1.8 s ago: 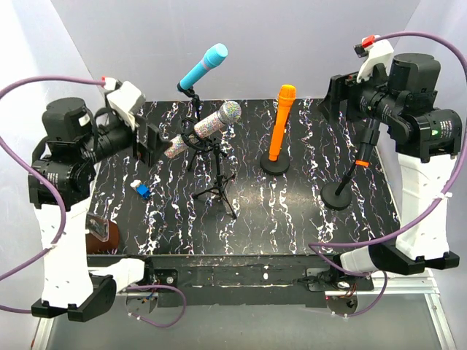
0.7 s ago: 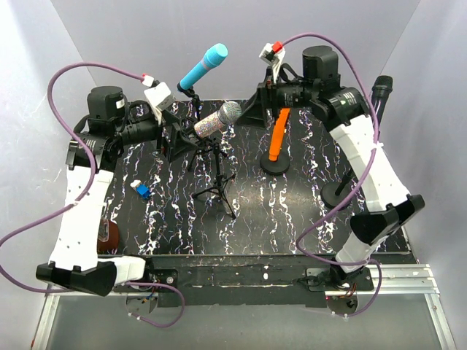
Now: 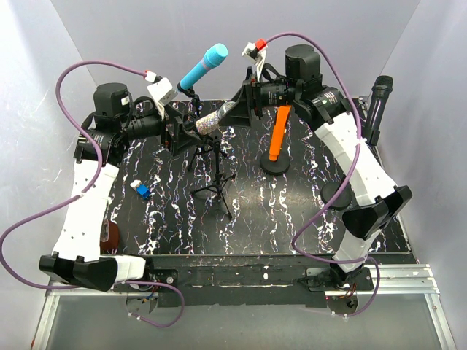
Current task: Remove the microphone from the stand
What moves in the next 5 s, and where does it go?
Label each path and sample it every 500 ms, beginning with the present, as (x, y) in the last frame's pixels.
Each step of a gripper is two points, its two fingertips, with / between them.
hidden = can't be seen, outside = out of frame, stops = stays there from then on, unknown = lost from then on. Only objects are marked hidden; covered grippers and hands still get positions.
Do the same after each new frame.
glittery microphone: (207, 124) (207, 122) (208, 122) (229, 111) (254, 122) (245, 121) (234, 120) (225, 118) (243, 110) (279, 109) (280, 100)
black tripod stand with shock mount: (212, 163) (211, 162) (212, 162) (228, 151) (281, 166) (266, 166) (250, 165) (235, 164) (236, 163) (234, 162) (242, 157)
robot's left gripper: (188, 119)/(202, 140) (189, 115)/(204, 136) (191, 121)/(203, 134) (189, 121)/(200, 131) (197, 95)/(212, 115) (219, 99)/(227, 123) (214, 103)/(223, 130) (215, 113)/(221, 140) (215, 113)/(221, 137) (210, 109)/(218, 134) (234, 89)/(242, 118)
robot's right gripper: (218, 121)/(223, 109) (216, 120)/(220, 110) (221, 118)/(226, 107) (244, 104)/(250, 93) (255, 106)/(262, 92) (241, 96)/(246, 85) (231, 105)/(233, 93) (234, 108)/(236, 94) (252, 103)/(255, 90) (283, 93)/(288, 78) (283, 82)/(287, 66)

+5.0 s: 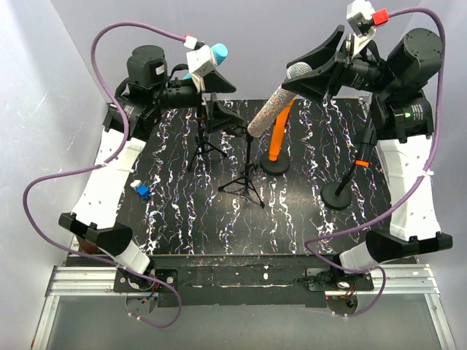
glittery microphone: (279, 100) (276, 99) (273, 98) (260, 102) (202, 140) (144, 178) (160, 189) (169, 207) (171, 214) stops
robot's left gripper: (237, 90)/(244, 119) (279, 97)/(285, 123) (282, 98)/(286, 114) (276, 83)/(280, 96) (132, 58)/(148, 65) (138, 161)/(150, 164) (160, 188)/(170, 186) (167, 214)/(176, 211) (160, 218)/(179, 211) (163, 176)/(187, 179) (189, 142)/(202, 163)
robot's right gripper: (283, 81)/(287, 65) (278, 75)/(280, 59) (276, 77)/(278, 62) (278, 73)/(287, 51) (290, 96)/(309, 77) (286, 135)/(302, 121) (284, 152)/(299, 136) (282, 155)/(295, 137) (279, 154)/(292, 136) (275, 156)/(284, 136) (251, 143)/(258, 122)

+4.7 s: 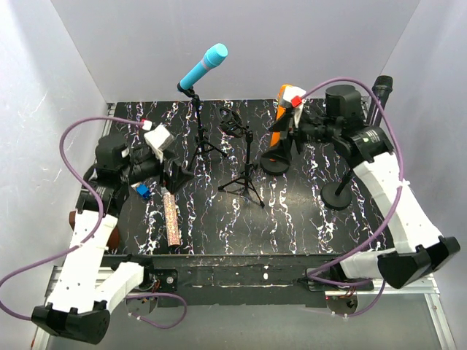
black tripod stand with shock mount: (242, 157) (241, 158) (240, 158) (233, 165) (223, 173) (216, 177) (214, 177) (214, 177) (214, 177) (214, 177) (212, 173)
robot's left gripper: (176, 155)/(194, 174) (191, 143)/(203, 165) (197, 137)/(209, 160) (210, 128)/(220, 153) (199, 128)/(213, 155) (191, 142)/(204, 171) (187, 143)/(202, 170) (181, 147)/(197, 173) (184, 140)/(197, 170) (186, 138)/(199, 167) (187, 137)/(201, 164)
robot's right gripper: (261, 153)/(268, 130) (244, 140)/(249, 122) (236, 144)/(239, 129) (235, 143)/(238, 132) (219, 157)/(222, 145) (234, 181)/(237, 160) (235, 198)/(235, 185) (230, 197)/(229, 184) (227, 189)/(227, 180) (227, 186)/(227, 185) (226, 184)/(226, 184)

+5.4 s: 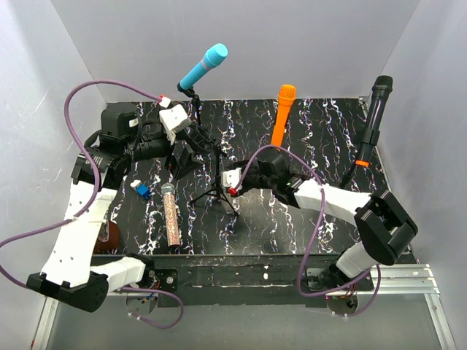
black tripod stand with shock mount: (211, 168) (211, 168) (211, 168) (211, 169) (210, 170) (211, 174) (211, 174) (210, 174) (209, 174) (209, 176) (209, 179)
robot's right gripper: (225, 182)/(225, 167) (230, 172)/(230, 158) (228, 178)/(228, 169) (225, 180)/(224, 173) (223, 177)/(223, 175) (229, 184)/(229, 184) (229, 185)/(230, 176) (223, 183)/(224, 171) (222, 184)/(222, 178) (224, 188)/(224, 184) (224, 185)/(223, 182)

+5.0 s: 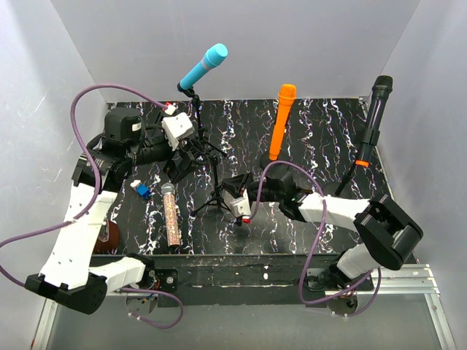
robot's left gripper: (182, 140)/(198, 167) (189, 140)/(203, 169) (189, 144)/(200, 174) (184, 141)/(197, 170) (182, 139)/(195, 167) (183, 139)/(195, 168) (183, 140)/(195, 169) (181, 152)/(193, 179) (180, 154)/(198, 164) (186, 172)/(201, 166) (188, 167)/(196, 160)
robot's right gripper: (224, 185)/(223, 182) (236, 194)/(234, 179) (233, 193)/(234, 181) (222, 187)/(223, 177) (221, 191)/(222, 183) (218, 187)/(219, 180) (225, 192)/(227, 185) (226, 185)/(228, 175) (231, 177)/(233, 164) (230, 176)/(232, 164) (234, 177)/(236, 164)

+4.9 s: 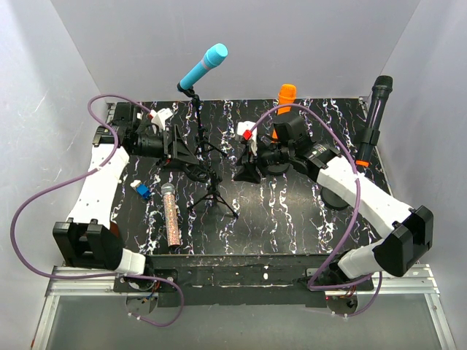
black tripod stand with shock mount: (208, 187) (190, 168) (188, 163) (187, 160) stops
orange microphone: (281, 120) (281, 120) (281, 120) (281, 120) (281, 120) (281, 120) (277, 123) (257, 131) (244, 141) (242, 144) (242, 145)
black round-base stand: (277, 153) (277, 153) (277, 153) (277, 153) (277, 153) (277, 153) (278, 153) (258, 165) (249, 175) stops
robot's left gripper: (189, 168)/(198, 162) (172, 153)/(180, 146) (165, 148)/(179, 138) (157, 97)/(177, 105) (260, 134)/(275, 158) (269, 131)/(290, 149) (273, 136)/(278, 141) (243, 142)/(247, 148) (237, 156)/(241, 165) (238, 117)/(247, 140) (257, 126)/(267, 142)
robot's right gripper: (233, 178)/(235, 165) (235, 176)/(237, 164) (236, 175)/(238, 163) (270, 133)/(283, 121) (295, 111)/(312, 104) (309, 112)/(326, 108) (306, 124)/(321, 121) (283, 160)/(293, 148) (267, 162)/(273, 151) (256, 152)/(260, 140) (253, 148)/(256, 136)

